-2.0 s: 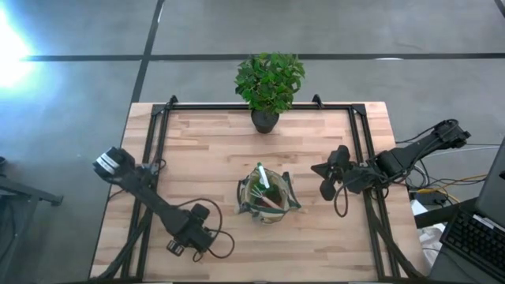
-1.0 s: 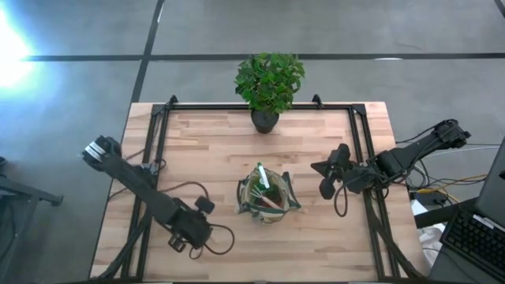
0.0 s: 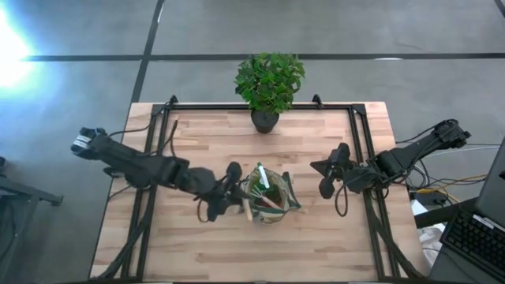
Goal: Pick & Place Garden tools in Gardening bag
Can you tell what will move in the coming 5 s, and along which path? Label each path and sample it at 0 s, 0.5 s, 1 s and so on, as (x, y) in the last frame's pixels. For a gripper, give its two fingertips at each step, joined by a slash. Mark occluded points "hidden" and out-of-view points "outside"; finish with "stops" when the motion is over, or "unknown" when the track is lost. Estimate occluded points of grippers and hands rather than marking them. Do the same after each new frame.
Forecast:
wooden-handled garden trowel: (245, 201) (257, 195) (266, 195) (264, 195) (261, 198) (260, 197) (260, 196) (263, 196) (262, 192) (261, 187) (258, 183)
beige and green gardening bag: (267, 196) (267, 196) (267, 196) (267, 196) (267, 196) (267, 196) (267, 196) (268, 195) (267, 188) (266, 183) (265, 180)
green and white spray bottle: (264, 183) (264, 183) (264, 183) (264, 183) (265, 184) (266, 184) (266, 184) (267, 184) (264, 177) (261, 171) (258, 167)
wooden-handled hand rake: (266, 199) (266, 199) (266, 199) (266, 199) (266, 199) (266, 199) (266, 199) (267, 199) (267, 192) (267, 187) (265, 185)
robot's left gripper: (249, 199)/(247, 202) (261, 191)/(259, 194) (267, 190)/(265, 194) (266, 188)/(264, 191) (265, 198)/(262, 201) (265, 191)/(263, 195) (263, 190)/(260, 193) (263, 188)/(261, 191) (262, 187)/(260, 189) (261, 176)/(259, 179) (257, 168)/(255, 171)

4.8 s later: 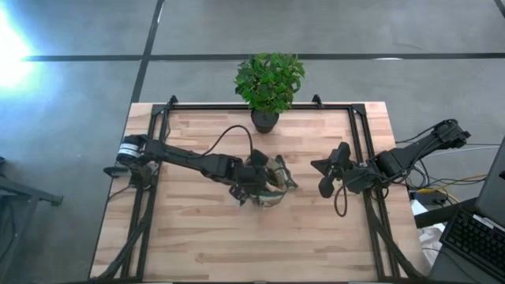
robot's left gripper: (259, 173)/(257, 176) (256, 170)/(254, 172) (261, 169)/(255, 177) (264, 164)/(260, 176) (238, 162)/(238, 167) (209, 160)/(209, 161) (204, 164)/(204, 164) (203, 168)/(203, 168) stops
robot's right gripper: (311, 163)/(311, 163) (311, 163)/(311, 163) (311, 164)/(311, 163) (311, 164)/(311, 163) (302, 178)/(302, 178) (316, 176)/(316, 176) (324, 175)/(324, 175) (323, 169)/(323, 169) (321, 166)/(321, 166) (320, 159)/(320, 159) (320, 159)/(320, 159)

